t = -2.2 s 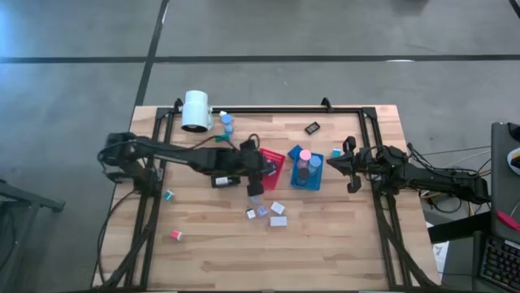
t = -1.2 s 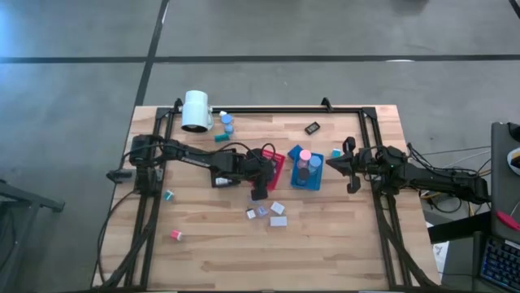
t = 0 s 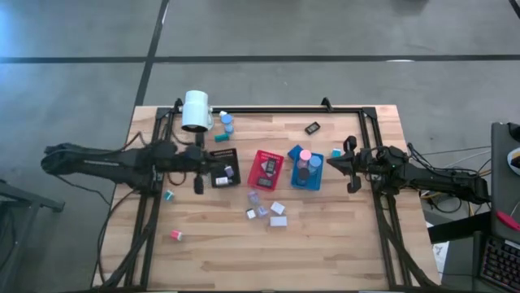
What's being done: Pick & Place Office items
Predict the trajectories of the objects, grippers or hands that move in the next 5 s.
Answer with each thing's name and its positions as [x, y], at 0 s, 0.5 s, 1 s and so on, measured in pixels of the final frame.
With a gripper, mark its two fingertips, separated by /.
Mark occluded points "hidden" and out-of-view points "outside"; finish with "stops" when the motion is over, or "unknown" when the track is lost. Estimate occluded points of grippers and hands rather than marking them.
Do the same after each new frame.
robot's left gripper: [229, 163]/[229, 163] [211, 159]/[211, 159] stops
robot's right gripper: [327, 161]/[327, 161] [327, 161]/[327, 161] [327, 161]/[327, 161] [327, 161]/[327, 161] [328, 162]/[328, 162] [318, 173]/[318, 173] [297, 197]/[297, 197] [278, 210]/[278, 209] [272, 213]/[275, 202] [275, 211]/[279, 198] [274, 211]/[279, 198]

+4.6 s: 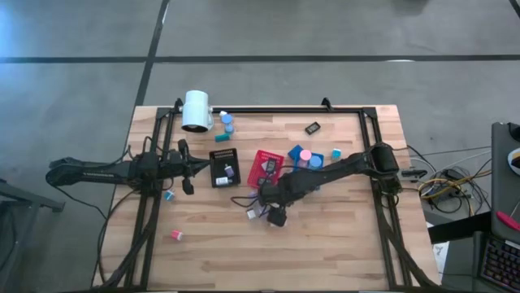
white USB charger: hidden hidden hidden hidden hidden hidden [298, 179] [305, 181] [317, 178] [314, 180] [301, 175]
robot's left gripper: [211, 162]/[211, 162] [211, 162]/[211, 162] [211, 162]/[211, 162] [211, 162]/[211, 162] [211, 162]/[211, 162] [211, 162]/[211, 162] [211, 162]/[211, 162] [214, 165]/[214, 166] [216, 162]/[216, 162] [244, 171]/[244, 176] [273, 167]/[273, 182]
robot's right gripper: [275, 211]/[280, 198] [274, 211]/[279, 199] [275, 213]/[278, 201] [276, 213]/[279, 202] [277, 211]/[278, 204] [276, 202]/[276, 193] [300, 185]/[300, 177] [305, 189]/[304, 180] [318, 184]/[316, 175] [314, 186]/[312, 177] [303, 179]/[300, 170]

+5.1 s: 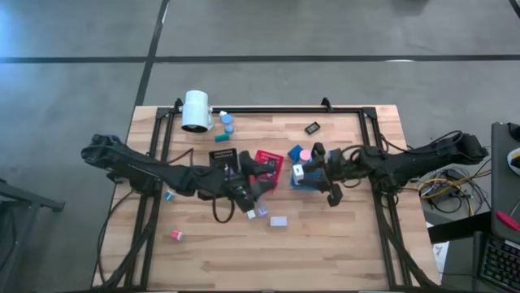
white USB charger: [298, 173] [283, 177] [282, 178] [281, 179] [273, 177] [240, 169] [208, 164] [198, 164] [196, 164] [210, 161] [221, 159]
robot's left gripper: [278, 168]/[277, 183] [284, 166]/[284, 181] [284, 168]/[283, 179] [283, 170]/[283, 178] [278, 166]/[279, 177] [245, 158]/[246, 173] [214, 158]/[216, 171] [204, 158]/[205, 171] [201, 158]/[203, 170] [201, 143]/[206, 154] [219, 157]/[223, 167]
robot's right gripper: [298, 180]/[295, 171] [284, 185]/[281, 176] [280, 187]/[277, 178] [280, 188]/[277, 177] [289, 187]/[284, 170] [314, 176]/[312, 164] [325, 171]/[325, 169] [331, 170]/[331, 170] stops

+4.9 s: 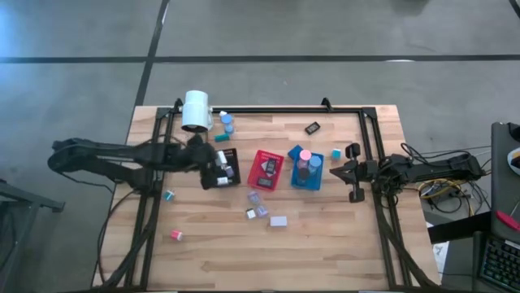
white USB charger: [221, 159] hidden hidden hidden [221, 173] stops
robot's left gripper: [218, 155]/[221, 165] [220, 162]/[223, 171] [223, 165]/[226, 175] [222, 153]/[224, 168] [208, 148]/[208, 154] [210, 157]/[210, 157] [212, 160]/[212, 160] [211, 155]/[211, 155] [210, 114]/[210, 114] [226, 111]/[227, 121] [225, 109]/[227, 127]

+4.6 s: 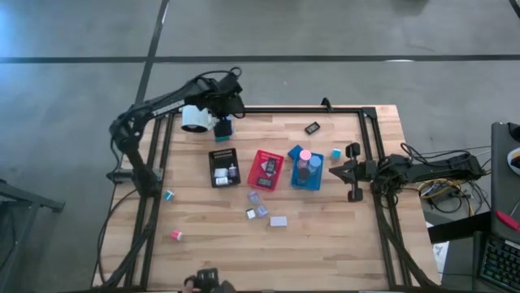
light blue sand timer: [227, 124] [227, 124] [227, 124] [227, 124] [227, 123] [228, 120] [228, 115] [226, 117] [221, 129] [216, 142] [217, 148]
robot's left gripper: [226, 111]/[227, 123] [227, 108]/[228, 126] [228, 111]/[230, 128] [227, 113]/[229, 130] [228, 112]/[230, 127] [227, 118]/[228, 126] [232, 104]/[234, 115] [209, 107]/[213, 119] [199, 129]/[200, 140] [206, 142]/[207, 152] [207, 143]/[207, 153]

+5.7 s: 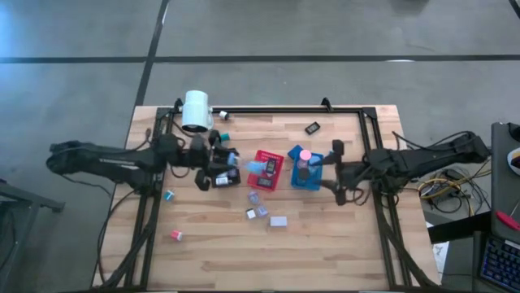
light blue sand timer: [246, 164] [262, 161] [268, 157] [269, 157] [269, 158] [276, 159] [287, 159] [323, 167] [330, 173] [315, 175] [306, 177]
robot's left gripper: [238, 155]/[235, 166] [256, 152]/[254, 164] [260, 148]/[260, 160] [260, 148]/[260, 160] [261, 149]/[260, 161] [261, 149]/[259, 169] [243, 153]/[239, 177] [217, 168]/[216, 177] [211, 170]/[211, 171] stops
robot's right gripper: [310, 181]/[309, 166] [289, 173]/[291, 153] [280, 169]/[283, 149] [280, 166]/[283, 149] [277, 166]/[279, 154] [279, 166]/[281, 153] [294, 167]/[296, 155] [325, 174]/[327, 161] [340, 192]/[342, 180] [327, 187]/[327, 176] [319, 181]/[319, 171]

